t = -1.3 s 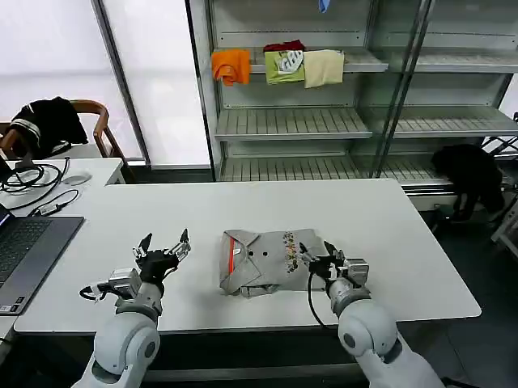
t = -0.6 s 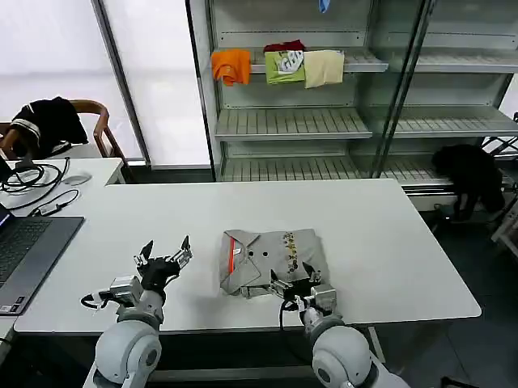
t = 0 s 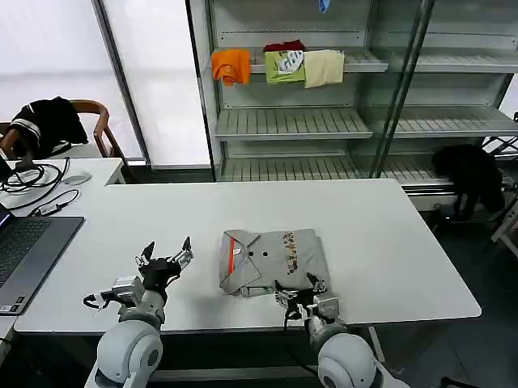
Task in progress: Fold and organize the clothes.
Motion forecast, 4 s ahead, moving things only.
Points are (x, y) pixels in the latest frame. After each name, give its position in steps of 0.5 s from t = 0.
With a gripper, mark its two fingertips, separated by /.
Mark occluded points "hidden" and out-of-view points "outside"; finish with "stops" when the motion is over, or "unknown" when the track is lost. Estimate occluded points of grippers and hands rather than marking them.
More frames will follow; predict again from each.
folded gray polo shirt: (274, 263) (274, 263) (275, 263) (275, 263) (289, 260) stops
robot's left gripper: (156, 241)/(186, 236) (155, 243)/(184, 238) (147, 247)/(177, 242) (144, 249)/(174, 243) (151, 248)/(180, 243) (154, 248)/(183, 243) (155, 248)/(184, 244) (154, 249)/(184, 244) (144, 243)/(175, 237)
robot's right gripper: (279, 277)/(305, 270) (284, 265)/(311, 258) (256, 248)/(282, 241) (254, 246)/(279, 240) (277, 243)/(302, 239) (294, 239)/(320, 235) (297, 239)/(322, 237) (300, 240)/(325, 240) (328, 219)/(357, 218)

